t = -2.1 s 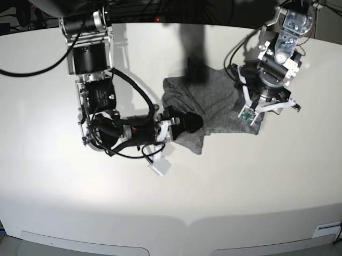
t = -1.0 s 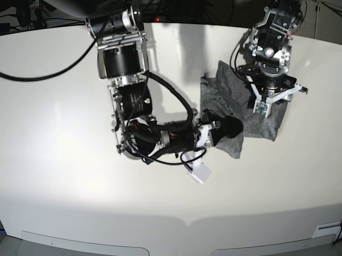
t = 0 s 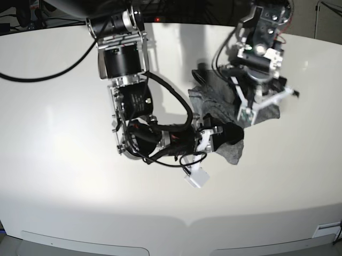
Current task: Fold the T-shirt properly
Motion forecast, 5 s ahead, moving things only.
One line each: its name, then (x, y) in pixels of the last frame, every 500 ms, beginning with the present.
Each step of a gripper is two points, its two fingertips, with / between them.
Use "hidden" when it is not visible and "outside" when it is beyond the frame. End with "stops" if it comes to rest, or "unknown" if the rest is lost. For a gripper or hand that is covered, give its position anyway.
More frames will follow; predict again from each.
grey T-shirt: (232, 105) (234, 103) (222, 108) (218, 109) (215, 108) (215, 108) (215, 108) (216, 109) (218, 111) stops
robot's left gripper: (265, 104)/(251, 98) (278, 95)/(264, 88) (260, 96)/(246, 90) (264, 103)/(251, 97) (275, 110)/(262, 103) (269, 132)/(255, 125) (241, 133)/(230, 126) (275, 129)/(264, 123) (240, 123)/(227, 118) (234, 85)/(222, 79) (233, 91)/(220, 85)
robot's right gripper: (245, 145)/(243, 146) (245, 145)/(243, 146) (245, 145)/(243, 146) (248, 135)/(240, 141) (227, 178)/(217, 185) (148, 159)/(137, 166) (146, 152)/(135, 159) (148, 154)/(138, 161) (182, 183)/(169, 190) (226, 154)/(216, 164) (193, 148)/(183, 157)

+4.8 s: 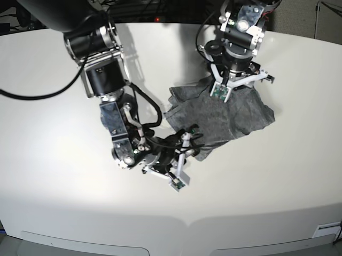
grey T-shirt: (220, 112) (219, 113) (225, 124) (230, 124) (226, 122) (213, 110) (202, 97) stops
robot's left gripper: (233, 89)/(221, 84) (237, 87)/(226, 81) (254, 116)/(245, 110) (265, 123)/(256, 117) (265, 124)/(255, 118) (250, 123)/(240, 117) (232, 119)/(222, 112) (233, 124)/(223, 118) (235, 134)/(224, 128) (198, 107)/(186, 98) (196, 109)/(183, 102)
robot's right gripper: (206, 153)/(196, 163) (195, 132)/(185, 140) (201, 118)/(191, 126) (215, 161)/(204, 172) (223, 143)/(213, 153) (198, 109)/(188, 118) (204, 92)/(194, 103) (201, 91)/(191, 103) (154, 135)/(141, 144) (86, 143)/(73, 148) (82, 145)/(69, 149)

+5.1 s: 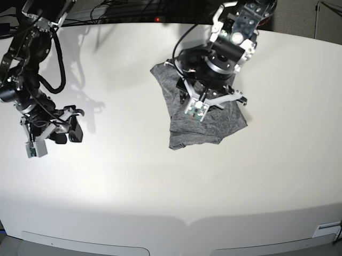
grey T-shirt: (201, 97) (211, 103) (223, 106) (180, 85) (181, 87) (195, 98) (197, 95) stops
robot's left gripper: (197, 110)/(184, 103) (193, 100)/(183, 92) (219, 99)/(211, 91) (171, 67)/(166, 57) (176, 79)/(170, 69) (188, 94)/(183, 83) (175, 109)/(167, 97) (241, 152)/(228, 146) (305, 112)/(292, 107) (303, 28)/(290, 22) outside
robot's right gripper: (82, 145)/(69, 149) (83, 145)/(69, 149) (83, 145)/(69, 149) (83, 146)/(69, 150) (83, 146)/(69, 150) (83, 146)/(69, 150) (83, 146)/(69, 150) (81, 140)/(68, 144) (91, 71)/(79, 79) outside/(78, 3) outside

